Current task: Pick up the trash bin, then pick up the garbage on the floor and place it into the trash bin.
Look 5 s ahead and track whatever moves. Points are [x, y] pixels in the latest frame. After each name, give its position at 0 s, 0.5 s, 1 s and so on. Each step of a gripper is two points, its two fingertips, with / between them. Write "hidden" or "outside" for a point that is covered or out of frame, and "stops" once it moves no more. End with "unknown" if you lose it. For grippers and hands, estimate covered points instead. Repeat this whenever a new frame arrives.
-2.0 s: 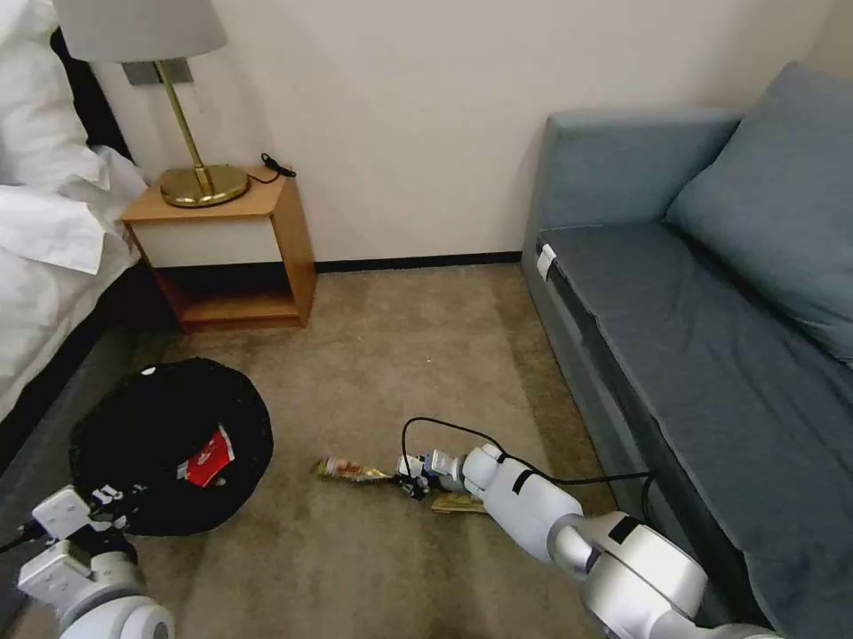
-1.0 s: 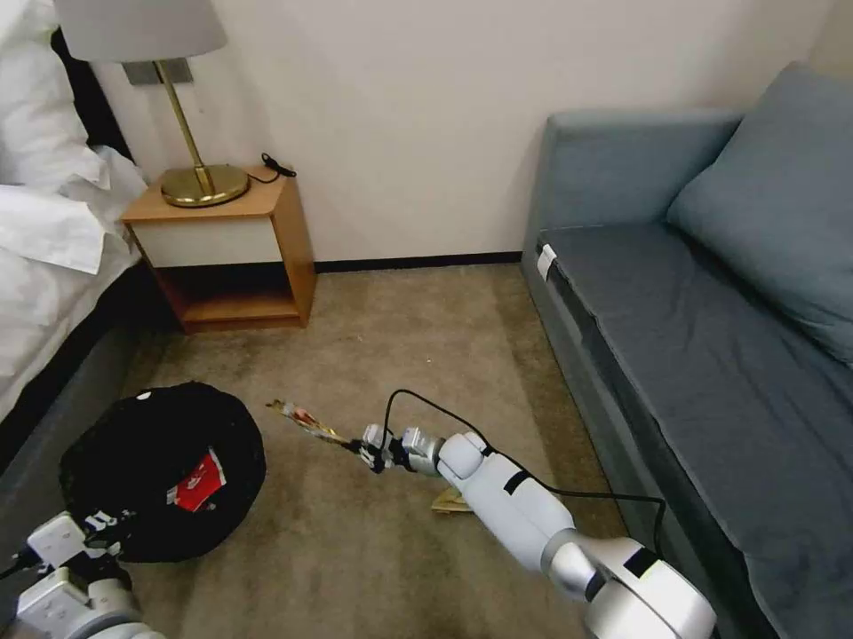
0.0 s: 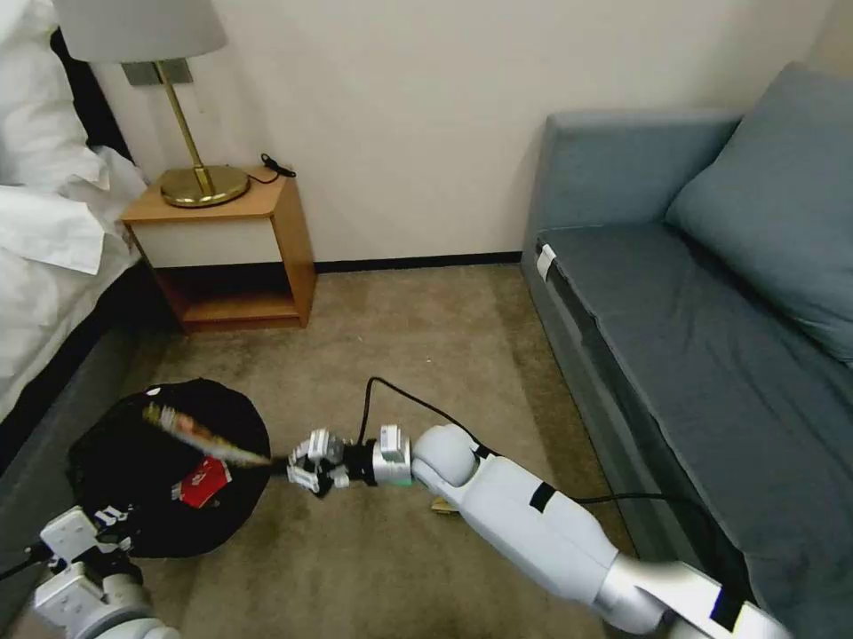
trash bin with black liner: [171, 467] [169, 465] [174, 466] [183, 464] [188, 462] [185, 460] [183, 460] [187, 463] [187, 466] stops
long colourful snack wrapper: [207, 439] [227, 469] [228, 458] [196, 461] [187, 442] [217, 458] [220, 470] [225, 472] [227, 475] stops
robot's left gripper: [89, 496]/[91, 494] [85, 485]/[88, 483] [101, 488]/[103, 487] [108, 483]/[111, 482] [115, 480]/[117, 478] [113, 481]/[115, 479] [104, 483]/[106, 482] [111, 482]/[113, 481] [111, 487]/[113, 486] stops
robot's right gripper: [259, 467]/[259, 467] [291, 481]/[291, 481] [301, 462]/[301, 462] [260, 451]/[260, 451] [213, 428]/[211, 453] [240, 407]/[236, 461] [372, 440]/[374, 494] [422, 474]/[419, 527] [465, 473]/[458, 520] [485, 488]/[478, 525] [481, 496]/[478, 508]

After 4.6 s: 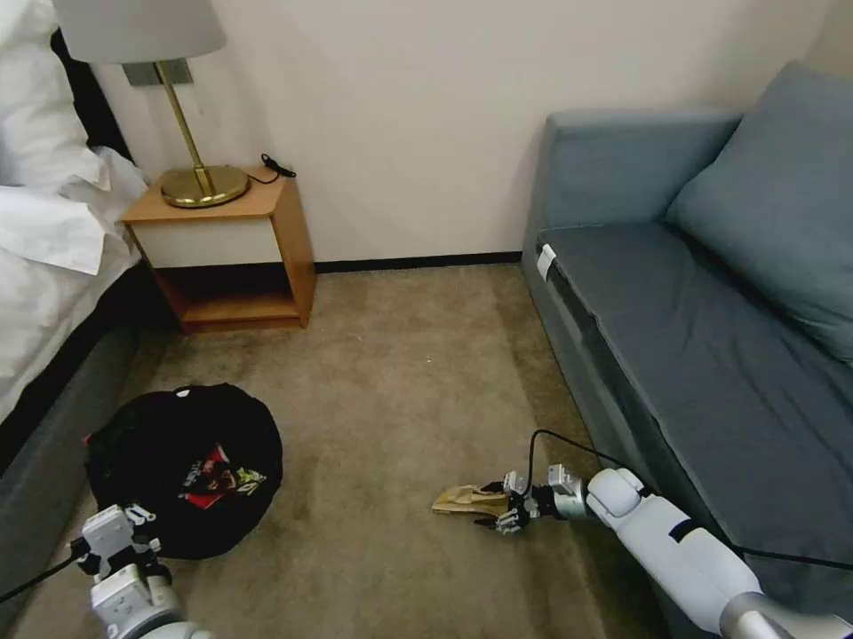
trash bin with black liner: [185, 470] [183, 473] [183, 473] [196, 469] [210, 466] [227, 467] [232, 466] [227, 467] [217, 452] [225, 447] [225, 448]
long colourful snack wrapper: [225, 478] [223, 481] [223, 481] hidden hidden hidden [249, 471] [253, 469] [250, 455] [258, 456] [267, 462]
crumpled brown paper: [477, 503] [476, 503] [464, 495] [361, 483] [258, 471] [225, 460] [238, 448] [252, 451] [247, 434] [255, 434] [252, 444]
red packet: [208, 479] [205, 482] [205, 482] [217, 478] [229, 474] [241, 480] [245, 481] [244, 482] [244, 470] hidden hidden
robot's left gripper: [109, 490]/[112, 489] [107, 493]/[109, 492] [105, 494]/[108, 493] [124, 488]/[126, 487] [142, 481]/[144, 480] [156, 477]/[158, 476] [165, 473]/[167, 473] [157, 482]/[159, 481] [141, 479]/[143, 477] [174, 489]/[175, 488] [179, 494]/[180, 492]
robot's right gripper: [485, 490]/[479, 523] [480, 499]/[478, 507] [466, 491]/[466, 491] [357, 415]/[357, 416] [238, 437]/[238, 437] [237, 454]/[237, 454] [235, 442]/[233, 446] [249, 420]/[231, 450] [362, 320]/[332, 348] [499, 312]/[469, 324] [496, 309]/[464, 322]

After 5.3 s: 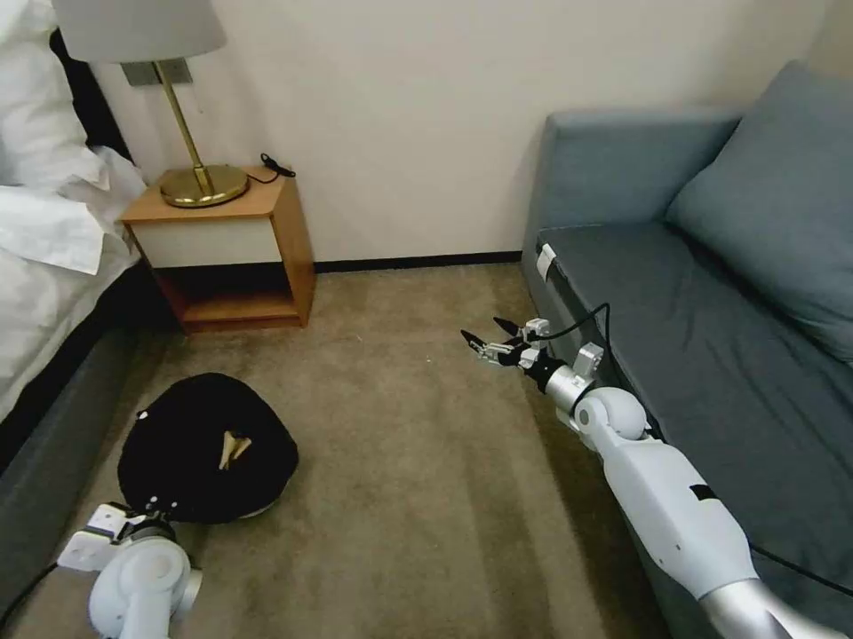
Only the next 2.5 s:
trash bin with black liner: [208, 450] [224, 430] [221, 436] stops
crumpled brown paper: [235, 449] [248, 413] [241, 421] stops
robot's left gripper: [158, 507]/[162, 501] [96, 523]/[129, 476] [49, 437]/[126, 392] [137, 400]/[213, 385] [195, 422]/[258, 406] [194, 422]/[257, 406]
robot's right gripper: [496, 318]/[464, 331] [503, 326]/[472, 340] [537, 335]/[502, 342] [557, 357]/[515, 359] [564, 370]/[519, 375] [564, 370]/[519, 375]

